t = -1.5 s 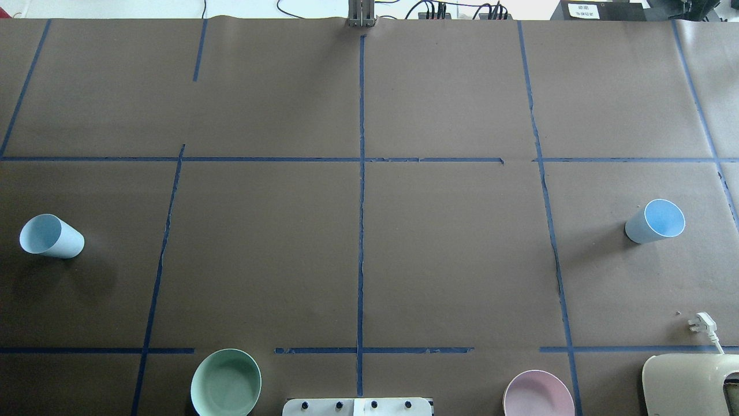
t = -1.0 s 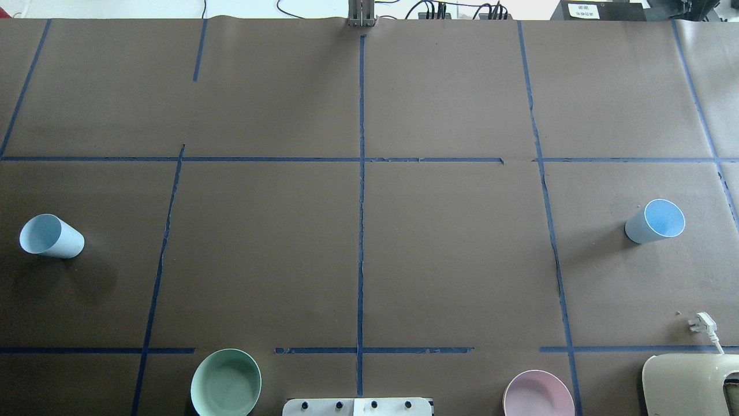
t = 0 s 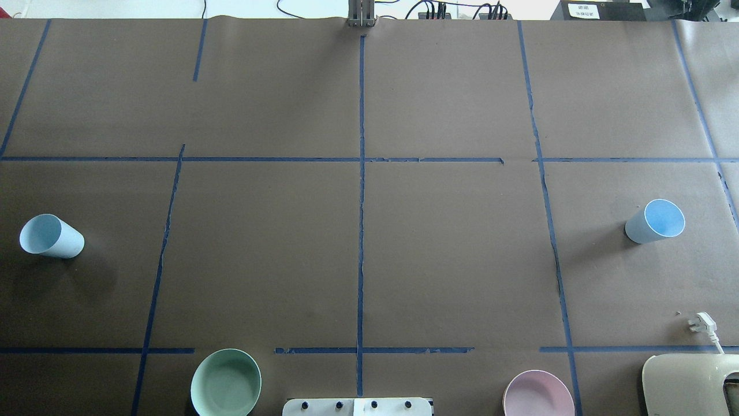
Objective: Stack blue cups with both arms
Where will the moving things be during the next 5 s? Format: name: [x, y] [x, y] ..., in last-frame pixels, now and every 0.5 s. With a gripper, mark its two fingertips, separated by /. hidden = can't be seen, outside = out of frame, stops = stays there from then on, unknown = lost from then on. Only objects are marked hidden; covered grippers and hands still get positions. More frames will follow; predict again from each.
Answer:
pale blue cup: [51, 236] [51, 236] [51, 236] [51, 236] [62, 227] [117, 206] [244, 191] [339, 202] [360, 212] stops
robot's left gripper: outside outside/[2, 212] outside/[38, 232] [14, 240]/[41, 240] [35, 237]/[36, 237] [84, 202]/[86, 202] [215, 185]/[217, 185] [325, 205]/[327, 205] [343, 219]/[347, 219] [325, 208]/[366, 211] [243, 184]/[289, 192]

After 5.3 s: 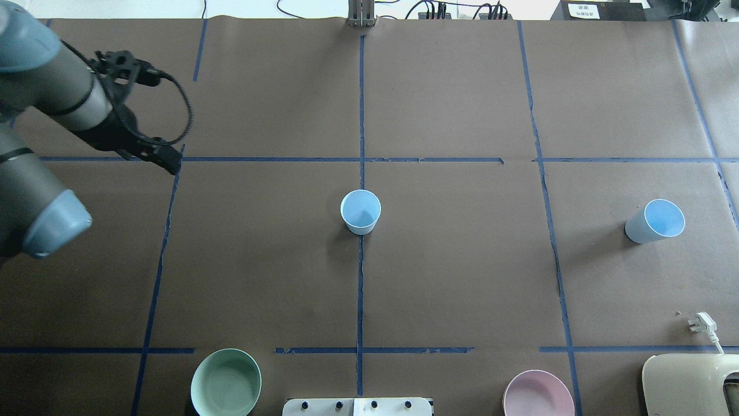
blue cup: [656, 221] [656, 221] [656, 221] [656, 221] [656, 221] [656, 221] [654, 219] [636, 206] [574, 196] [472, 198] [371, 200]
robot's left gripper: [135, 159]/[178, 173] outside outside outside stops
robot's right gripper: outside outside outside [701, 188]/outside [671, 203]/[711, 199] [662, 217]/[697, 213] [669, 218]/[673, 217] [650, 202]/[651, 202] [546, 177]/[548, 177] [434, 194]/[435, 195] [387, 205]/[389, 205]

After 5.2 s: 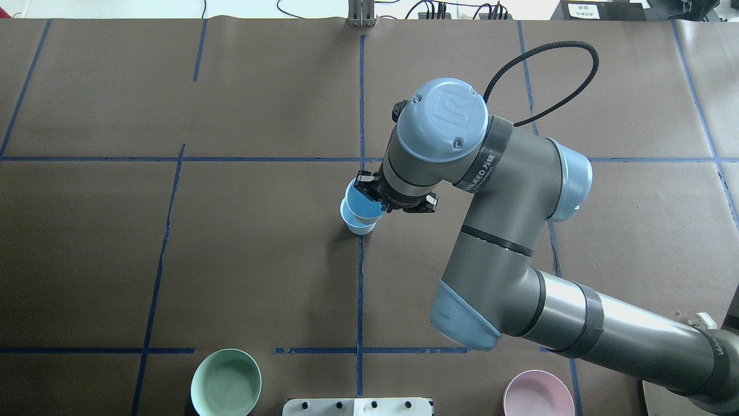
robot's right gripper: [381, 205]/[383, 206] [378, 206]/[380, 207] [370, 207]/[391, 213] [371, 185]/[418, 196] [495, 132]/[541, 132] [665, 140]/[707, 130] outside outside outside outside outside

